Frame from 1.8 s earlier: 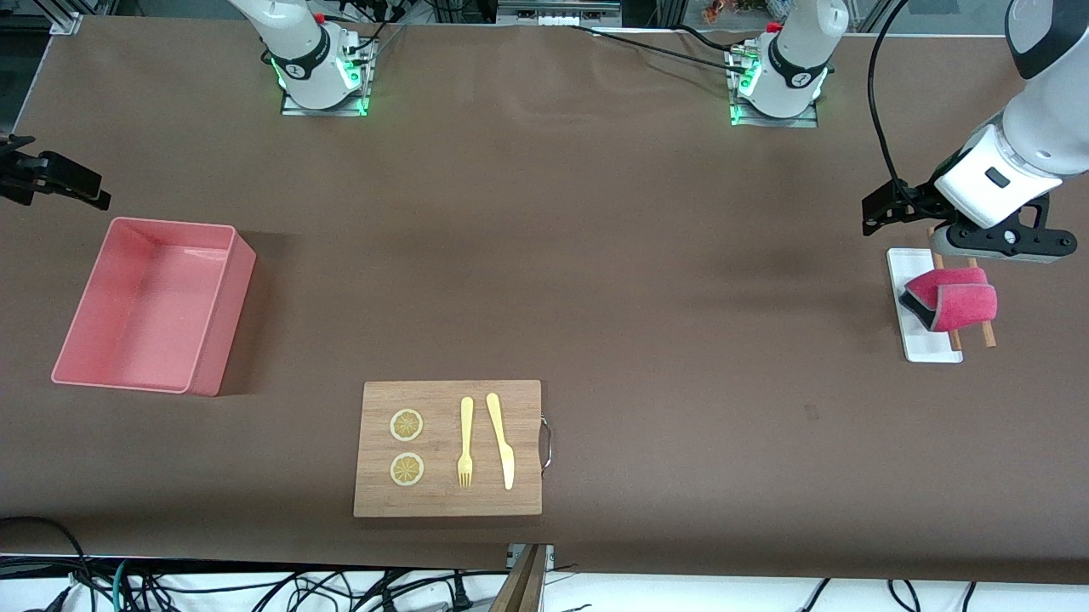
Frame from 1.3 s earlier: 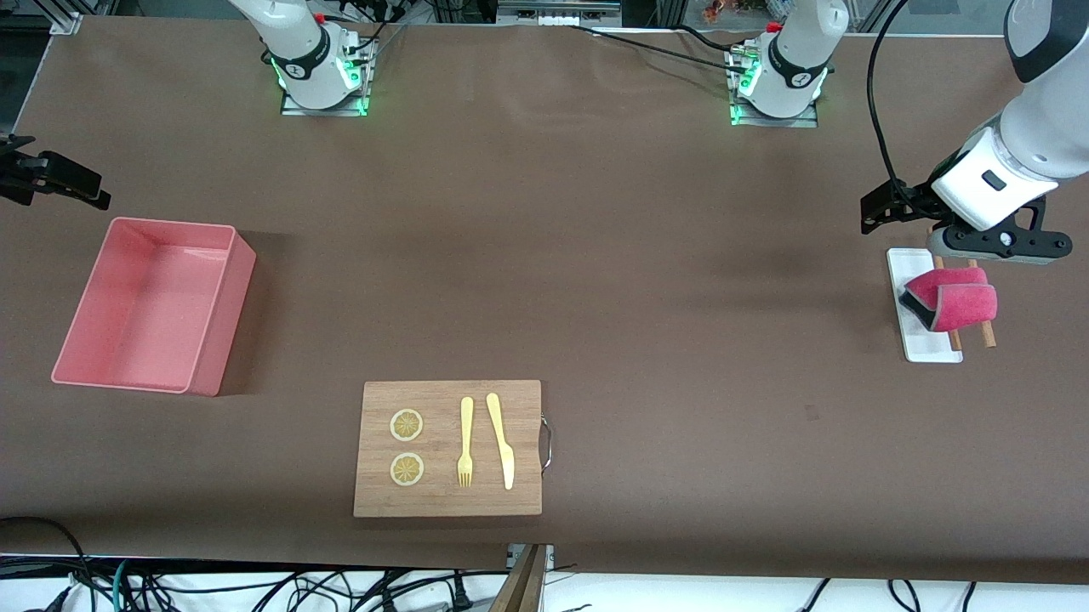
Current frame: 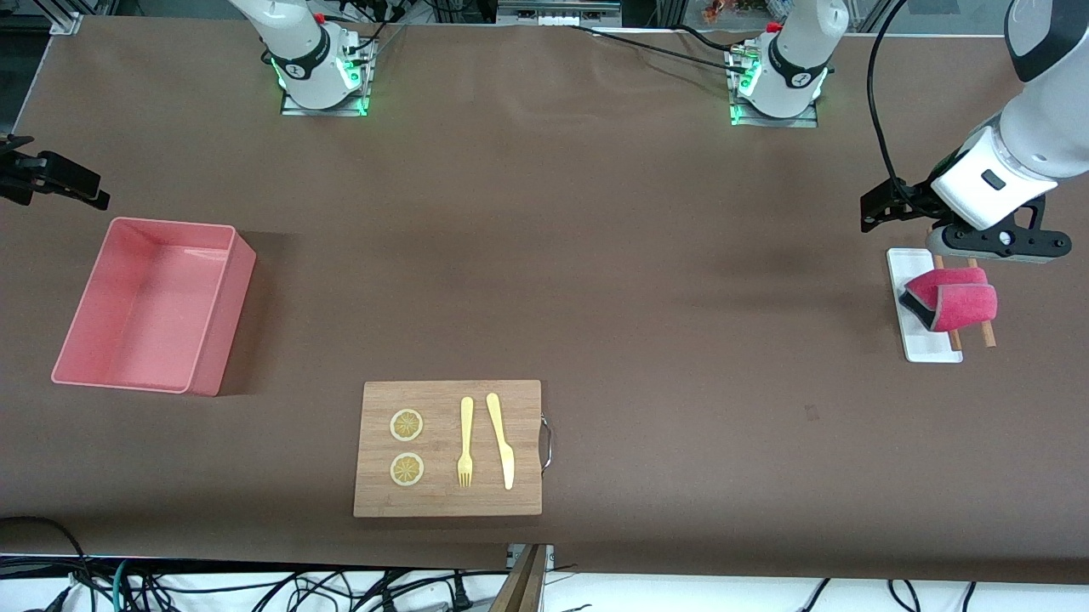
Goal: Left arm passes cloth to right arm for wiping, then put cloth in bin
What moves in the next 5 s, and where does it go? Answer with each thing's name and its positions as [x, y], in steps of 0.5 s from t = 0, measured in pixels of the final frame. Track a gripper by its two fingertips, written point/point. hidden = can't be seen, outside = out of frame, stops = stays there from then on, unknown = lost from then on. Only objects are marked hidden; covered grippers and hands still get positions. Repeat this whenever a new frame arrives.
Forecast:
pink and grey cloth: [949, 299] [949, 299] [949, 299] [949, 299] [949, 299] [949, 299] [949, 299] [949, 299] [949, 299] [940, 300] [881, 306]
robot's left gripper: [865, 224]/[931, 230] [866, 225]/[932, 230] [866, 224]/[932, 229] [867, 222]/[933, 227] [882, 233]/[950, 237] [906, 294]/[969, 304] [923, 303]/[984, 316] [925, 308]/[980, 323] [941, 312]/[963, 318] [953, 314]/[954, 314] [938, 299]/[939, 299]
robot's right gripper: [32, 199]/[103, 203] [32, 199]/[103, 203] [32, 199]/[103, 203] [32, 199]/[103, 203] [31, 199]/[102, 204] [30, 202]/[102, 207] [38, 208]/[108, 212] [46, 215]/[116, 219] [73, 231]/[138, 234] [127, 227]/[187, 240] [209, 221]/[257, 247]

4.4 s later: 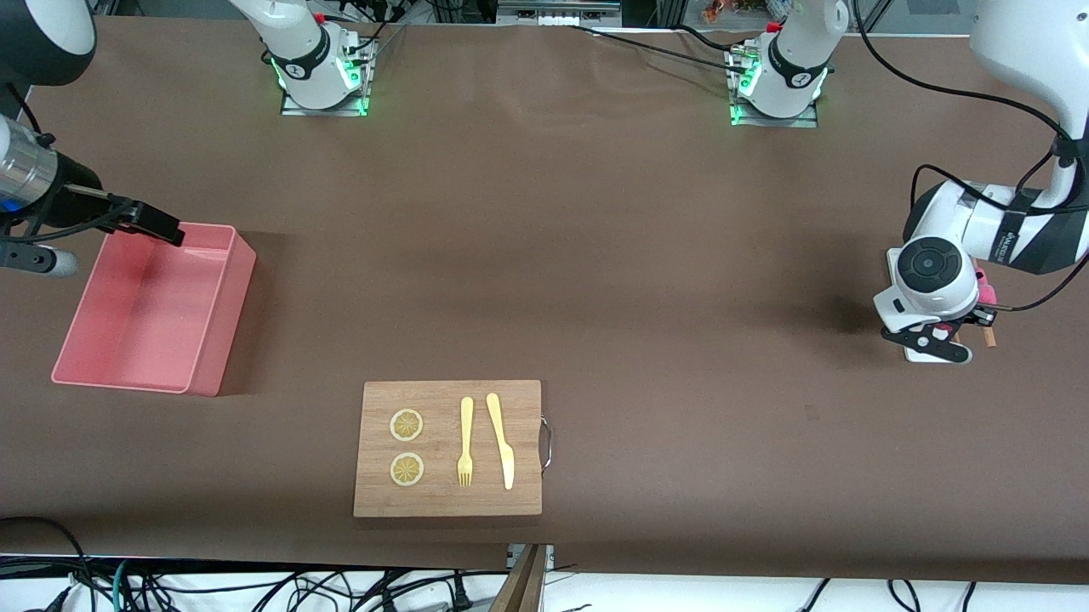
pink and grey cloth: [949, 299] [891, 305] [832, 310] [754, 303] [672, 294] [629, 285] [607, 276] [585, 267] [569, 260] [556, 254] [530, 278]
robot's left gripper: [954, 315]/[955, 315] [943, 302]/[944, 302] [877, 292]/[879, 292] [753, 279]/[754, 279] [686, 251]/[687, 252] [671, 249]/[672, 250] [665, 246]/[666, 247] [609, 220]/[610, 221] [577, 212]/[578, 213] [550, 211]/[551, 212] [553, 214]/[554, 215]
robot's right gripper: [117, 228]/[178, 240] [195, 219]/[245, 243] [269, 231]/[308, 266] [322, 255]/[354, 294] [403, 270]/[428, 311] [448, 255]/[474, 294] [476, 248]/[506, 283] [508, 258]/[540, 293] [527, 264]/[559, 297] [540, 279]/[554, 294] [532, 299]/[533, 301]

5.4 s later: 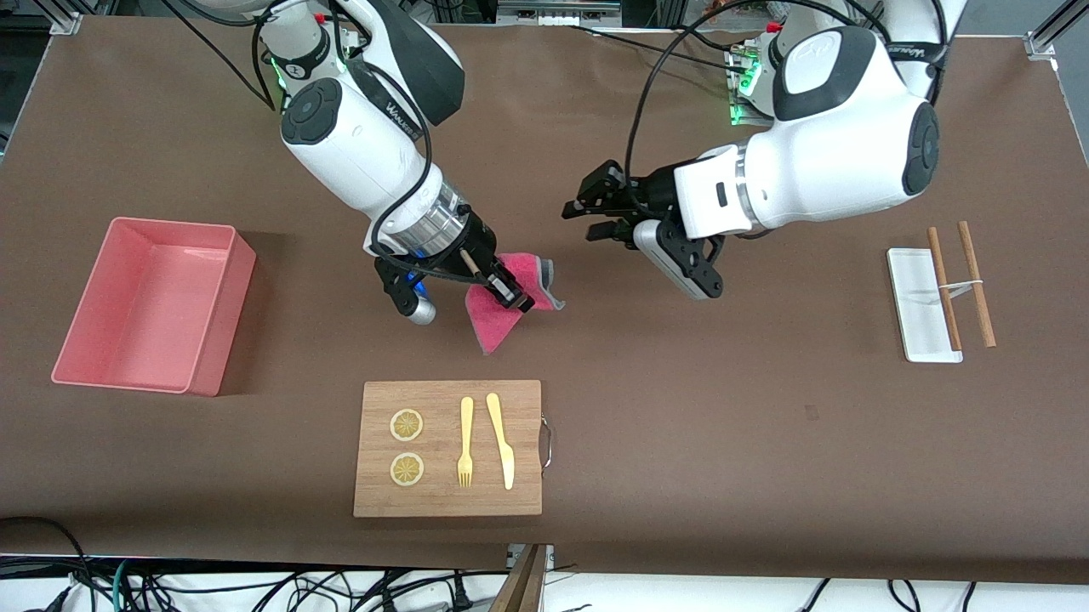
pink and grey cloth: [509, 297] [519, 287] [499, 277] [464, 283] [417, 293] [358, 304] [309, 306] [357, 309] [405, 312] [452, 314] [398, 310]
robot's left gripper: [564, 210]/[585, 229] [665, 225]/[713, 256] [782, 234]/[843, 255] [863, 226]/[932, 239] [851, 215]/[917, 220] [858, 222]/[924, 224] [870, 229]/[935, 228] [882, 233]/[946, 230] [876, 233]/[940, 230] stops
robot's right gripper: [527, 305]/[528, 307] [520, 307]/[522, 308] [499, 292]/[500, 293] [463, 297]/[465, 298] [396, 325]/[398, 325] [333, 332]/[335, 333] [296, 335]/[298, 335] [343, 336]/[345, 336] [421, 328]/[423, 329] [453, 330]/[454, 331] [393, 333]/[395, 334]

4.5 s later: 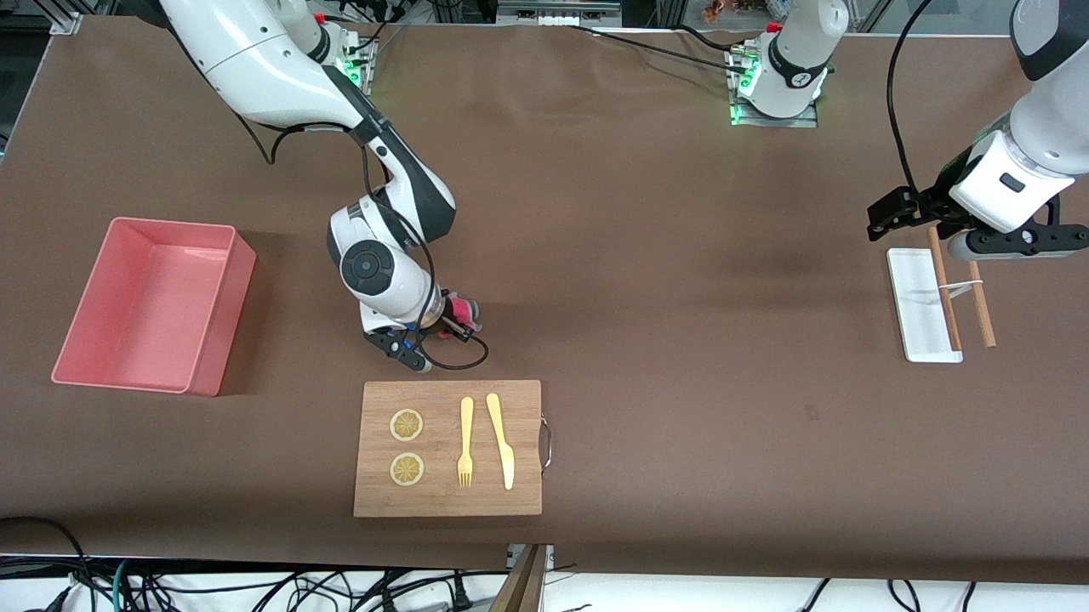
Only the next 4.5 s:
pink and grey cloth: [453, 315] [399, 310] [346, 305] [265, 296] [143, 269] [130, 275] [146, 289] [165, 305] stops
robot's right gripper: [453, 329]/[455, 331] [394, 333]/[396, 334] [329, 341]/[331, 342] [284, 329]/[286, 329] [146, 285]/[148, 285] [100, 269]/[102, 269] [147, 297]/[149, 297] [149, 315]/[169, 314] [75, 288]/[131, 287] [76, 247]/[142, 246]

